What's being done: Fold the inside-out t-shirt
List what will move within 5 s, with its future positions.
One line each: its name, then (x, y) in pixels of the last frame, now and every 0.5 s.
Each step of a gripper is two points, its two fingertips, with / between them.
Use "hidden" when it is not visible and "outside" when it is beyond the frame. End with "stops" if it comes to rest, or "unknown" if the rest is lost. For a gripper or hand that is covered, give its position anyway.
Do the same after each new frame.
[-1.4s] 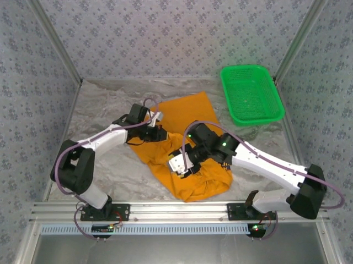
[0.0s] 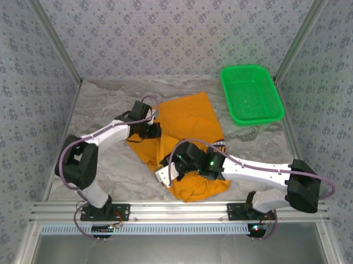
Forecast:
orange t-shirt: (182, 145) (182, 145) (182, 145) (182, 145) (182, 140) (182, 134) (181, 128) (180, 127) stops
robot's left gripper: (160, 134)/(160, 134) (153, 134)/(153, 134) (155, 124)/(159, 125) (181, 146)/(186, 150) (135, 138)/(147, 137) (136, 128)/(146, 126) (139, 109)/(147, 108) (202, 134)/(210, 142) (206, 157)/(212, 167) (213, 160)/(218, 169) (206, 152)/(206, 152)
robot's right gripper: (159, 167)/(159, 167) (166, 169)/(165, 163) (201, 134)/(217, 125) (214, 161)/(226, 167) (216, 168)/(216, 168) (217, 159)/(218, 159) (204, 146)/(211, 150) (233, 139)/(243, 148) (237, 140)/(245, 150) (237, 141)/(245, 151) (228, 144)/(236, 151)

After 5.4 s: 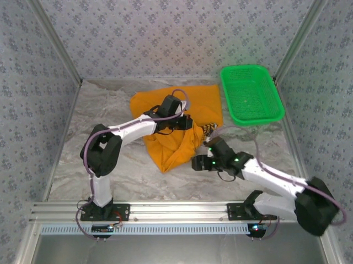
orange t-shirt: (178, 120) (177, 119) (177, 117) (177, 115) (174, 111) (186, 113) (176, 109) (167, 70) (170, 101) (172, 114) (172, 114)
robot's left gripper: (192, 124)/(192, 124) (191, 124)/(191, 124) (191, 125)/(191, 125) (191, 125)/(191, 125) (179, 88)/(179, 88) (155, 63)/(155, 63) (141, 61)/(141, 61) (134, 18)/(134, 18) (137, 119)/(144, 114) (136, 143)/(148, 135) (148, 134)/(161, 129)
robot's right gripper: (194, 163)/(206, 163) (164, 158)/(178, 153) (155, 164)/(168, 155) (169, 161)/(169, 161) (190, 126)/(190, 126) (214, 92)/(215, 91) (205, 58)/(205, 57) (204, 18)/(204, 18) (193, 119)/(200, 113) (189, 137)/(202, 130) (170, 140)/(175, 138)

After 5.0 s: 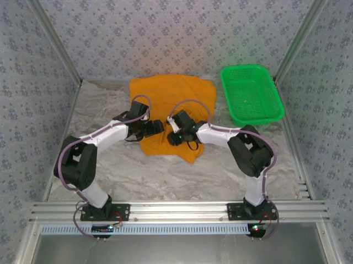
orange t-shirt: (172, 114) (174, 118) (174, 122) (174, 129) stops
robot's left gripper: (148, 135)/(161, 130) (159, 132)/(172, 128) (174, 126)/(177, 125) (174, 151)/(181, 149) (177, 133)/(182, 132) (177, 133)/(177, 133) (169, 134)/(170, 133) (165, 132)/(171, 130) (166, 134)/(173, 131) (172, 136)/(172, 136) (164, 135)/(165, 134)
robot's right gripper: (170, 140)/(175, 137) (180, 159)/(185, 156) (186, 115)/(194, 115) (193, 130)/(193, 130) (193, 129)/(196, 130) (184, 135)/(188, 135) (190, 134)/(190, 134) (180, 133)/(185, 130) (177, 137)/(182, 134) (177, 132)/(177, 131) (186, 160)/(191, 156)

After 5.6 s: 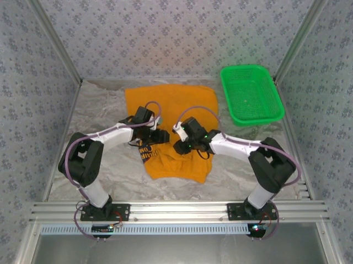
orange t-shirt: (174, 129) (174, 129) (174, 129) (174, 130) (176, 133) (177, 135) stops
robot's left gripper: (161, 142)/(169, 140) (161, 145)/(169, 144) (165, 140)/(173, 139) (172, 141)/(173, 141) (173, 139)/(174, 139) (165, 145)/(172, 143) (172, 156)/(178, 154) (178, 155)/(178, 155) (180, 150)/(180, 150) (177, 153)/(177, 153) (171, 151)/(173, 151)
robot's right gripper: (177, 147)/(182, 143) (184, 131)/(185, 131) (188, 134)/(195, 132) (180, 144)/(185, 142) (178, 161)/(178, 161) (178, 161)/(180, 153) (182, 152)/(182, 152) (198, 142)/(199, 141) (184, 138)/(190, 132) (183, 156)/(188, 152) (175, 150)/(176, 149)

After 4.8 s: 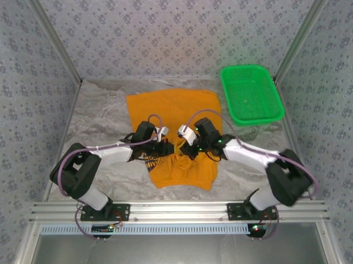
robot's left gripper: (176, 151)/(176, 151) (171, 149)/(175, 147) (175, 152)/(181, 152) (175, 152)/(181, 150) (179, 146)/(183, 145) (176, 144)/(180, 142) (169, 152)/(173, 151) (184, 157)/(189, 156) (189, 167)/(189, 167) (188, 167)/(188, 167) (187, 174)/(187, 174)
robot's right gripper: (179, 149)/(180, 149) (180, 172)/(180, 171) (196, 149)/(200, 143) (186, 155)/(190, 150) (182, 160)/(182, 159) (190, 185)/(188, 181) (188, 167)/(187, 159) (194, 149)/(196, 143) (194, 150)/(198, 144) (196, 148)/(199, 144) (188, 162)/(191, 157)

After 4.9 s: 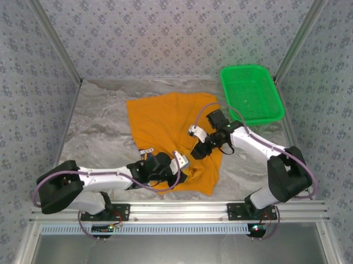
robot's left gripper: (188, 175)/(188, 175) (188, 178)/(188, 178) (197, 179)/(198, 185) (187, 142)/(193, 145) (190, 152)/(190, 152) (178, 158)/(182, 159) (185, 147)/(190, 148) (187, 144)/(191, 146) (184, 145)/(184, 145) (180, 143)/(183, 147) (184, 141)/(184, 141)
robot's right gripper: (190, 156)/(193, 150) (192, 150)/(192, 150) (197, 135)/(204, 132) (199, 143)/(204, 143) (202, 149)/(202, 149) (202, 152)/(207, 152) (195, 151)/(199, 148) (192, 136)/(192, 136) (193, 137)/(193, 137) (194, 140)/(195, 140) (194, 141)/(194, 141)

